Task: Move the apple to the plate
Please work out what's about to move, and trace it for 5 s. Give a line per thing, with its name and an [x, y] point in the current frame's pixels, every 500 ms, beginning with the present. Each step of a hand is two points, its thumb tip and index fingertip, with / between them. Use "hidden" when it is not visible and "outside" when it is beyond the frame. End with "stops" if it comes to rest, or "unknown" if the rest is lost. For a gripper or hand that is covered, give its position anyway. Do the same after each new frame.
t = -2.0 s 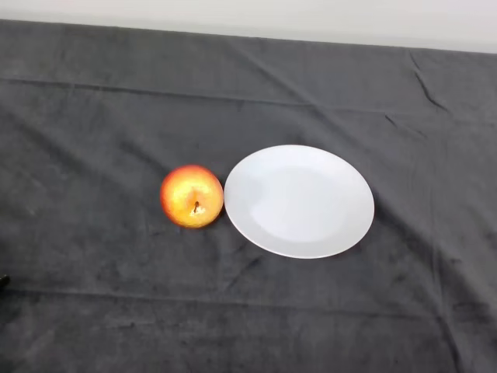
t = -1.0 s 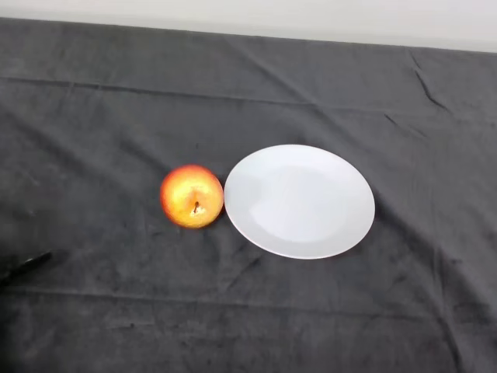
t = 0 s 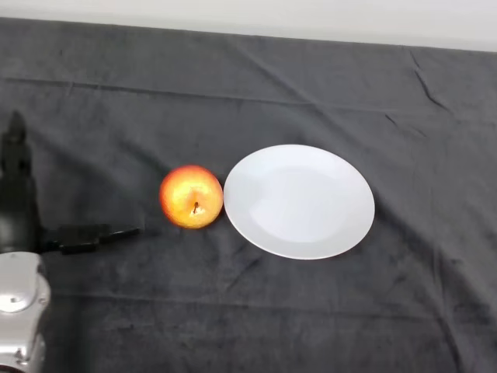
red and yellow apple: [192, 197] [192, 197] [192, 197] [194, 197] [198, 195] [189, 177] [197, 155] [253, 153] [293, 171] [308, 189] [303, 189]
black robot hand: [140, 230]/[16, 113] [197, 225]/[102, 99] [228, 241]/[151, 114] [229, 227]/[197, 148] [229, 216]/[217, 155] [221, 202]/[210, 138] [231, 180]/[217, 115] [285, 180]/[278, 113] [323, 201]/[322, 134] [335, 221]/[341, 155] [330, 226]/[338, 146]

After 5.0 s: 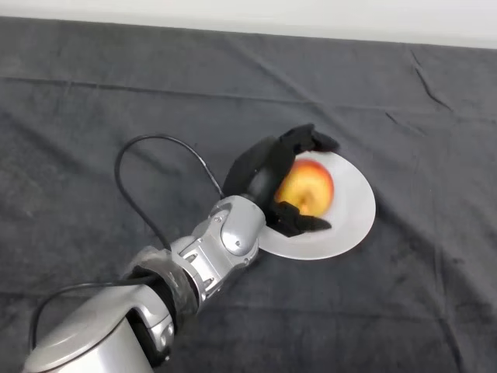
red and yellow apple: [303, 189] [308, 158] [308, 161] [294, 159] [294, 159] stops
black robot hand: [330, 226]/[338, 146] [315, 245]/[301, 101] [239, 184]/[196, 33] [135, 146]/[19, 0] [30, 189]/[0, 70] outside outside outside outside outside outside

